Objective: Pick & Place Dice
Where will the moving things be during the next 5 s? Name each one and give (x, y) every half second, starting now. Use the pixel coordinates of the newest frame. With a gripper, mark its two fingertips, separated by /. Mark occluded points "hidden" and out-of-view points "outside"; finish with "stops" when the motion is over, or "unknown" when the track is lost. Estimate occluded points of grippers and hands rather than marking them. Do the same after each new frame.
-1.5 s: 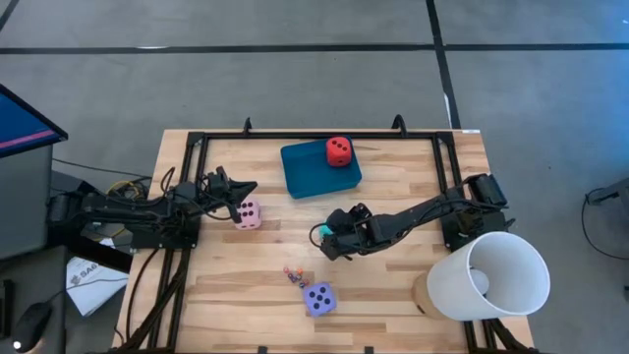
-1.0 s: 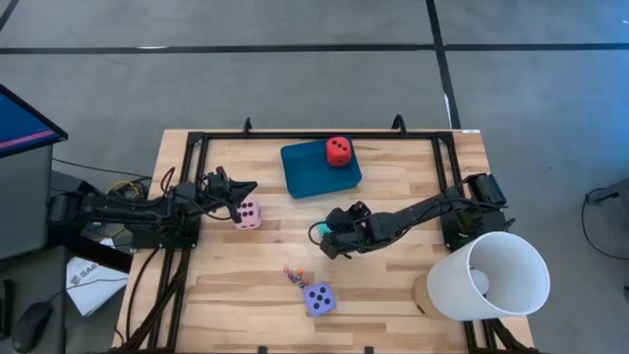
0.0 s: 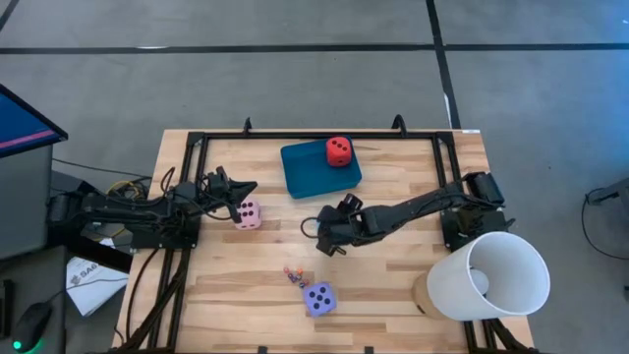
turquoise die: (331, 228) (332, 227) (333, 225) (333, 225) (333, 223) (333, 222) (333, 222) (333, 222) (332, 221) (331, 219) (330, 213)
robot's right gripper: (323, 227)/(332, 212) (333, 221)/(338, 210) (335, 233)/(338, 222) (335, 249)/(337, 237) (333, 245)/(334, 233) (332, 240)/(333, 229) (333, 239)/(333, 226) (331, 240)/(332, 221) (334, 236)/(335, 220) (333, 227)/(333, 225) (329, 220)/(329, 219)

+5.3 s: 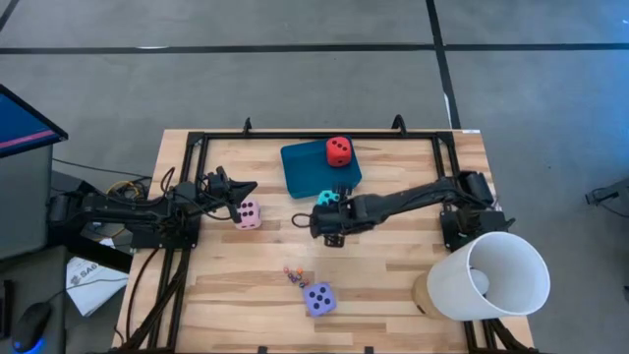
turquoise die: (329, 205) (327, 187) (334, 169) (334, 169) (334, 169) (334, 169) (337, 170) (340, 170) (343, 170) hidden hidden
robot's right gripper: (330, 209)/(330, 209) (329, 189)/(329, 189) (334, 173)/(334, 173) (332, 170)/(332, 170) (331, 168)/(331, 168) (333, 173)/(333, 173) (337, 173)/(337, 172) (337, 176)/(336, 170) (328, 175)/(328, 173) (321, 172)/(321, 172) (323, 179)/(323, 179)

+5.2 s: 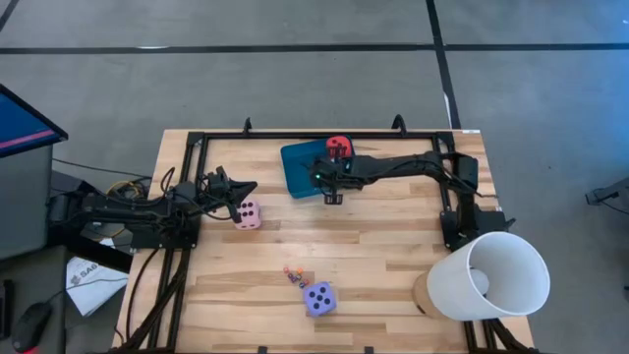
robot's right gripper: (327, 173)/(327, 173) (316, 175)/(316, 175) (327, 174)/(327, 174) (357, 179)/(357, 179) (378, 182)/(378, 182) (395, 169)/(395, 169) (414, 160)/(414, 160) (414, 158)/(414, 158) (405, 163)/(405, 163) stops

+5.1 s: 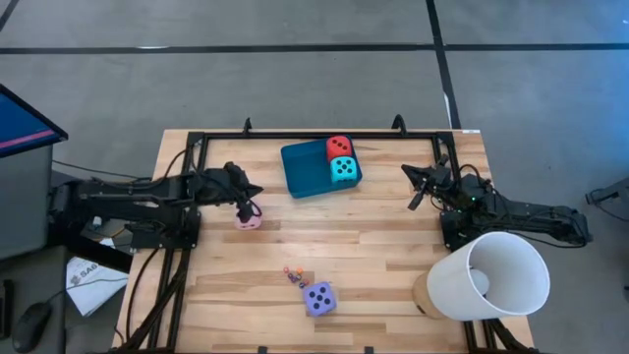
robot's left gripper: (263, 189)/(263, 189) (255, 201)/(255, 201) (253, 209)/(254, 211) (250, 198)/(255, 212) (251, 195)/(257, 214) (265, 192)/(272, 211) (271, 190)/(278, 209) (272, 190)/(279, 208) (272, 189)/(279, 208) (271, 187)/(280, 209) (261, 186)/(270, 208)

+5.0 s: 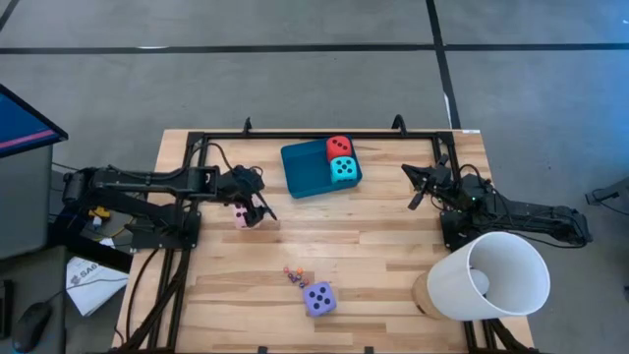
pink die: (248, 213) (248, 213) (248, 213) (248, 213) (248, 213) (248, 213) (247, 213) (247, 213) (248, 213) (257, 208) (267, 203)
robot's left gripper: (261, 186)/(270, 208) (256, 184)/(265, 206) (247, 186)/(254, 209) (247, 193)/(253, 216) (250, 196)/(256, 218) (250, 194)/(256, 217) (249, 199)/(254, 221) (247, 199)/(253, 221) (247, 202)/(253, 224) (248, 198)/(254, 220) (265, 189)/(272, 211)

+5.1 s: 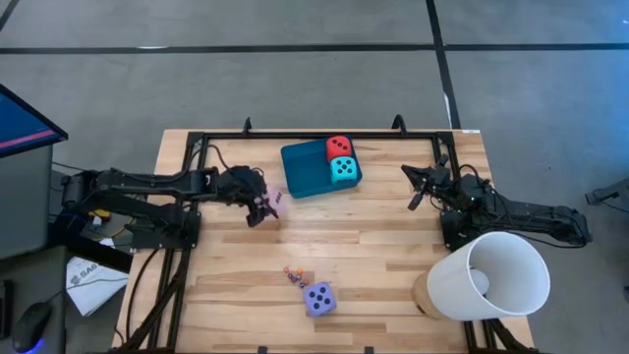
pink die: (269, 202) (275, 184) (280, 166) (287, 156) (298, 160) (303, 156) (307, 156) stops
robot's left gripper: (268, 186)/(275, 208) (273, 163)/(284, 183) (275, 146)/(287, 168) (280, 143)/(291, 165) (294, 144)/(303, 164) (300, 142)/(309, 161) (306, 143)/(313, 162) (306, 144)/(313, 164) stops
robot's right gripper: (402, 167)/(402, 167) (402, 167)/(402, 167) (402, 167)/(402, 167) (403, 165)/(403, 165) (404, 164)/(404, 164) (403, 160)/(403, 160) (376, 154)/(376, 154) (341, 152)/(341, 152) (316, 152)/(316, 152) (305, 155)/(305, 155) (306, 156)/(306, 156)

